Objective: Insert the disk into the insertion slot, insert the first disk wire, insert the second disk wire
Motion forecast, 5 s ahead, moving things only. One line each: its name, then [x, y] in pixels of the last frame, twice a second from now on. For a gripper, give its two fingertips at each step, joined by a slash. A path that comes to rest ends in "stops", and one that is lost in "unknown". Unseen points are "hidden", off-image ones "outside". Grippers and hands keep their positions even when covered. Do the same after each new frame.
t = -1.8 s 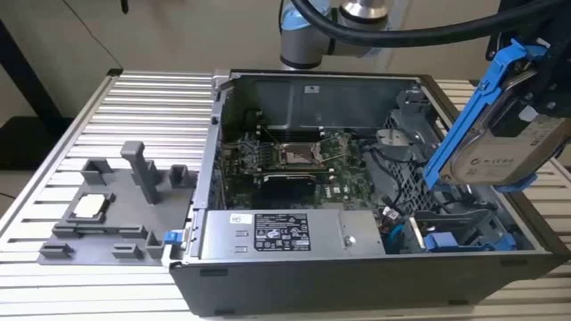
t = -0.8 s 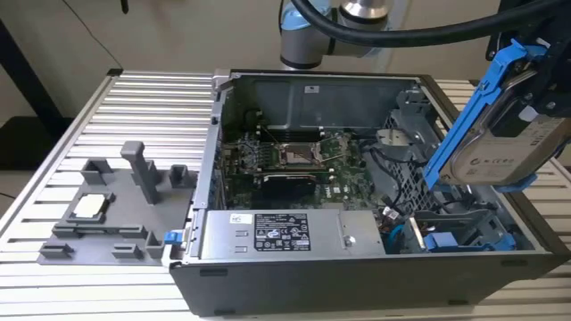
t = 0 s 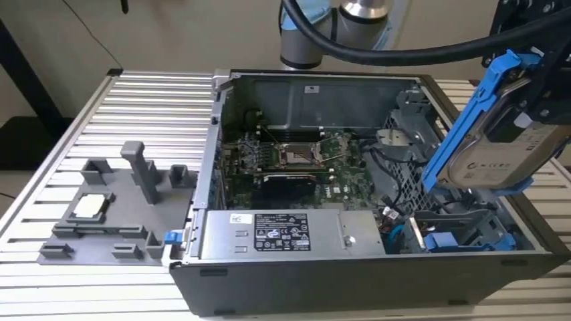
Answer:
hard disk in blue caddy: [512, 128] [509, 132] [506, 136] [503, 139] [500, 143] [498, 145] [497, 147] [500, 150] [503, 154] stops
gripper: [485, 122]/[499, 138] [483, 126]/[496, 142] [481, 129]/[494, 145] [479, 132]/[491, 148] [477, 134]/[489, 150] [475, 137]/[487, 153] [474, 140]/[486, 155] [474, 143]/[487, 159] [478, 146]/[491, 162] stops

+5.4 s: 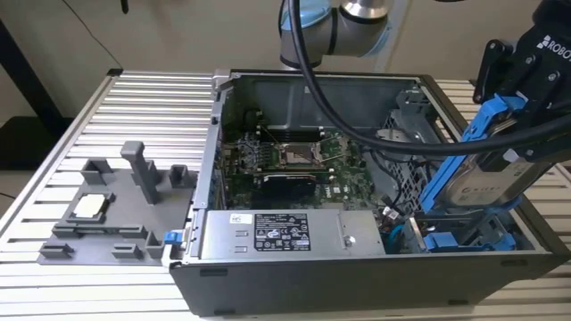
hard disk in blue caddy: [503, 158] [503, 158] [502, 159] [502, 159] [500, 162] [498, 168] [497, 174] [495, 177] [493, 180] [491, 182] [488, 185]
gripper: [478, 150]/[491, 166] [477, 151]/[490, 167] [477, 152]/[490, 168] [477, 152]/[490, 168] [476, 153]/[489, 169] [475, 160]/[488, 176] [477, 168]/[490, 185] [477, 171]/[489, 187] [475, 172]/[487, 188] [472, 173]/[483, 189] [470, 176]/[481, 192]

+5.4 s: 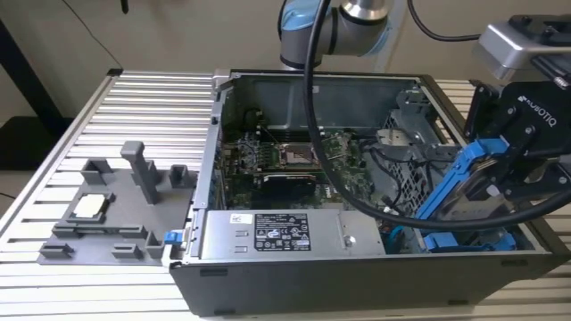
gripper: [468, 179]/[478, 195] [464, 179]/[475, 196] [465, 176]/[476, 193] [470, 176]/[481, 193] [465, 176]/[475, 192] [468, 175]/[479, 191] [473, 170]/[484, 186] [473, 168]/[485, 185] [475, 171]/[486, 187] [473, 173]/[484, 189] [472, 176]/[483, 192]

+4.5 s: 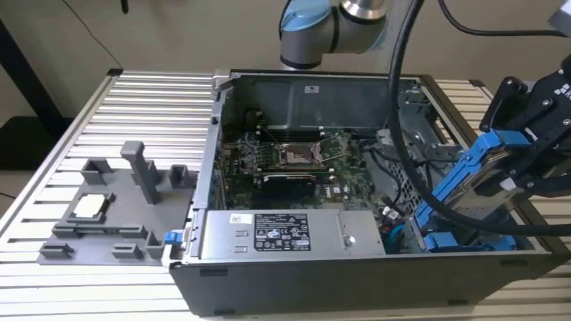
hard disk in blue caddy: [492, 183] [490, 186] [489, 188] [487, 192] [484, 197] [482, 201] [479, 205] [470, 215] [461, 225] [452, 235] [443, 244]
gripper: [473, 173]/[484, 189] [472, 176]/[483, 192] [470, 179]/[481, 195] [468, 182]/[478, 199] [464, 187]/[474, 203] [461, 192]/[470, 208] [457, 196]/[467, 212] [457, 196]/[467, 213] [456, 194]/[469, 215] [456, 190]/[471, 217] [464, 179]/[481, 206]

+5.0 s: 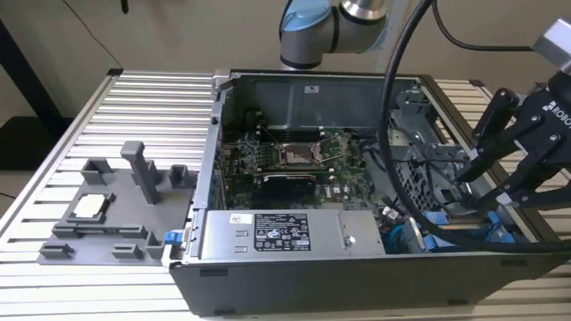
gripper: [464, 179]/[481, 206] [474, 167]/[492, 194] [475, 165]/[493, 192] stops

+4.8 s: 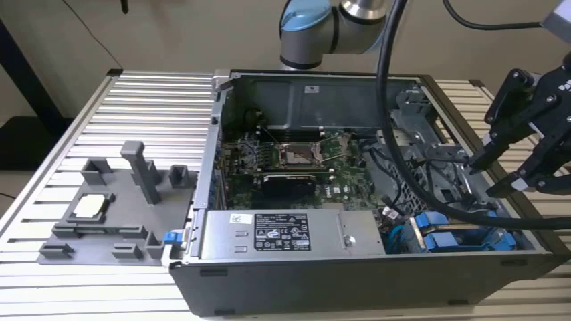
gripper: [479, 164]/[497, 191] [481, 163]/[499, 189] [487, 159]/[506, 185] [486, 156]/[504, 180] [480, 156]/[498, 181] [476, 157]/[494, 181] [477, 158]/[495, 182] [476, 159]/[496, 182] [477, 159]/[495, 182] [481, 165]/[490, 176] [483, 168]/[488, 174]

